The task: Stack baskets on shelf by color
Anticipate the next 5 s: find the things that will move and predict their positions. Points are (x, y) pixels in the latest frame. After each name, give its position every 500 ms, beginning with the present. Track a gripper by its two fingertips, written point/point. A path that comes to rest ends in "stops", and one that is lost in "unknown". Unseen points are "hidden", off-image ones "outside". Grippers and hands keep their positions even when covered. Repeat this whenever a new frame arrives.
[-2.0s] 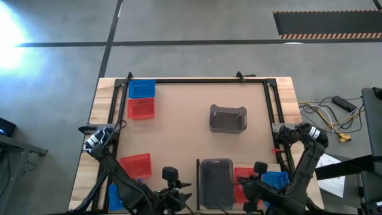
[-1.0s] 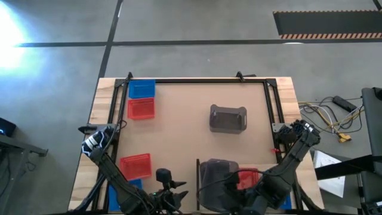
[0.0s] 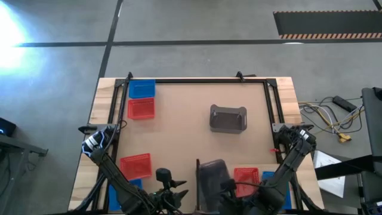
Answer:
robot's left gripper: (186, 182)/(188, 189) (186, 182)/(188, 189) (186, 182)/(188, 189) (186, 182)/(188, 189) (186, 182)/(188, 189) (187, 181)/(189, 188) (187, 181)/(189, 188) (187, 181)/(188, 188) (187, 181)/(189, 188) (187, 181)/(188, 189) (177, 164)/(180, 170)
robot's right gripper: (221, 212)/(220, 212) (229, 211)/(229, 211) (225, 214)/(225, 214) outside outside/(223, 210) (219, 214)/(217, 207) (214, 209)/(214, 209) (212, 207)/(212, 207) (211, 211)/(211, 208) (238, 210)/(237, 202) (250, 199)/(250, 195)

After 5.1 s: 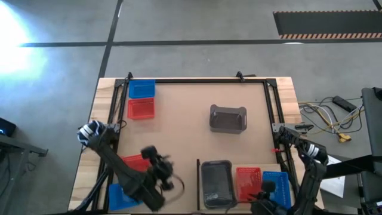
red plastic basket: (135, 167) (136, 167) (141, 165) (154, 160) (172, 153) (210, 161) (219, 169) (221, 175) (225, 176) (245, 182) (255, 187)
robot's left gripper: (170, 155)/(173, 161) (146, 161)/(150, 165) (147, 165)/(154, 170) (151, 164)/(155, 169) (180, 166)/(180, 166) (210, 178)/(210, 178) (215, 192)/(215, 192) (215, 191)/(215, 191) (215, 187)/(215, 188) (211, 182)/(210, 186) (212, 178)/(211, 182)
robot's right gripper: (248, 199)/(248, 196) outside outside outside outside (250, 202)/(250, 200) (245, 193)/(246, 187) (228, 185)/(226, 176) (231, 187)/(231, 187) (253, 195)/(253, 194) (263, 199)/(263, 199)

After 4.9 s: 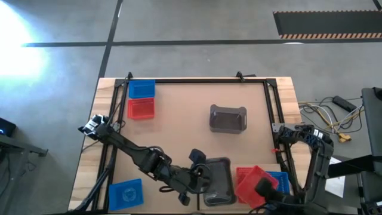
red plastic basket: (256, 187) (251, 186) (256, 187) (256, 184) (254, 184) (252, 183) (252, 183) (250, 183) (248, 183) stops
robot's left gripper: (212, 178)/(210, 182) (212, 178)/(211, 182) (212, 178)/(211, 182) (212, 177)/(211, 180) (212, 177)/(211, 180) (213, 176)/(212, 179) (211, 180)/(210, 183) (205, 188)/(205, 192) stops
robot's right gripper: (265, 200)/(265, 200) (261, 195)/(261, 195) (267, 197)/(267, 197) (267, 194)/(266, 193) (264, 192)/(264, 192) (266, 196)/(262, 192) (249, 203)/(249, 197) (244, 199)/(244, 193) (246, 200)/(246, 198) (246, 198)/(246, 198) (246, 203)/(246, 203)

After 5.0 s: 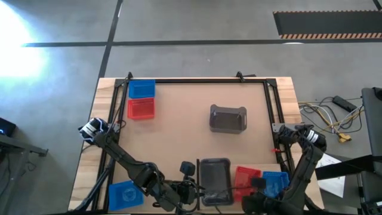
blue plastic basket: (126, 194) (126, 194) (126, 194) (126, 194) (126, 194) (126, 194) (126, 194) (126, 194) (130, 191) (142, 182) (171, 176)
robot's left gripper: (205, 189)/(205, 193) (205, 189)/(205, 193) (205, 191)/(204, 195) (197, 193)/(197, 197) (194, 193)/(193, 197) (182, 178)/(182, 182) (156, 189)/(157, 192) (134, 192)/(138, 195) (136, 187)/(146, 192) (156, 191)/(156, 191) (182, 191)/(182, 191)
robot's right gripper: (246, 203)/(246, 203) (247, 211)/(247, 211) (260, 205)/(260, 205) (247, 196)/(247, 196) (246, 201)/(246, 201) (252, 201)/(252, 201) (242, 198)/(242, 198) (241, 201)/(241, 201) (241, 201)/(241, 201) (241, 202)/(241, 202) (237, 199)/(237, 199)

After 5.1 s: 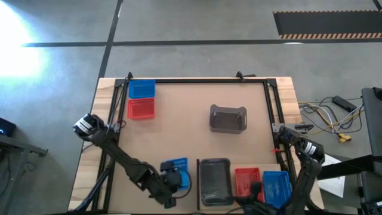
dark gray plastic basket: (217, 182) (217, 182) (217, 182) (217, 182) (217, 182) (217, 182) (217, 182) (217, 182) (219, 187) (222, 193) (223, 196)
blue plastic basket: (177, 174) (176, 147) (195, 122) (198, 120) (196, 120) (195, 120) (194, 120) (193, 120) (226, 146) (259, 172) (280, 189)
robot's left gripper: (182, 187)/(182, 187) (183, 156)/(183, 156) (201, 128)/(201, 128) (198, 124)/(198, 130) (170, 110)/(174, 118) (163, 115)/(167, 122) (164, 115)/(168, 123) (165, 122)/(169, 129) (171, 133)/(173, 141) (176, 137)/(179, 144) (177, 137)/(180, 144)
robot's right gripper: (234, 198)/(234, 198) (223, 194)/(223, 194) (227, 152)/(227, 152) (212, 127)/(212, 127) (197, 132)/(198, 126) (194, 135)/(195, 128) (193, 134)/(194, 127) (194, 132)/(194, 132) (230, 159)/(230, 159) (271, 202)/(271, 202) (286, 212)/(286, 212)

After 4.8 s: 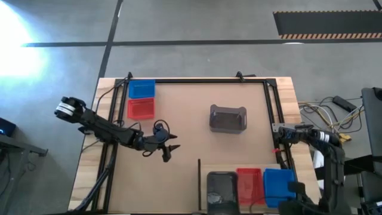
dark gray plastic basket: (223, 196) (223, 196) (223, 196) (223, 196) (223, 196) (223, 196) (222, 193) (221, 190) (220, 186) stops
robot's left gripper: (177, 137)/(180, 145) (177, 137)/(180, 144) (178, 137)/(180, 144) (177, 137)/(180, 144) (179, 138)/(181, 146) (178, 142)/(180, 150) (178, 142)/(180, 150) (178, 143)/(180, 151) (180, 144)/(182, 152) (180, 145)/(182, 152) (178, 134)/(181, 142)
robot's right gripper: (287, 209)/(287, 209) (287, 211)/(287, 211) (283, 207)/(283, 206) (284, 211)/(283, 203) outside outside outside (215, 211)/(215, 211) (218, 210)/(218, 210) (220, 210)/(220, 208) (230, 205)/(230, 199)

